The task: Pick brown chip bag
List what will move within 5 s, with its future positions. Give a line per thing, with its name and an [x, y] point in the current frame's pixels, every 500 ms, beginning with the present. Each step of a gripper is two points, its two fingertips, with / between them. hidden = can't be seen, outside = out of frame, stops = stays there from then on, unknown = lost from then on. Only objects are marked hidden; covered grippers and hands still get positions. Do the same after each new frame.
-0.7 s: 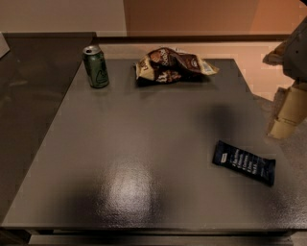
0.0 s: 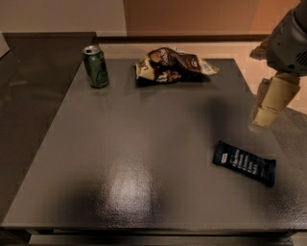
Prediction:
robot gripper: [254, 128]/[251, 55] [241, 116]/[246, 50] [227, 103]/[243, 46] [214, 92]/[237, 41] [201, 86]/[226, 41] [189, 84]/[214, 43] [182, 84]/[205, 46] [180, 82]/[202, 47] [180, 78]/[194, 54] [182, 72]/[188, 60] [186, 66]/[189, 59]

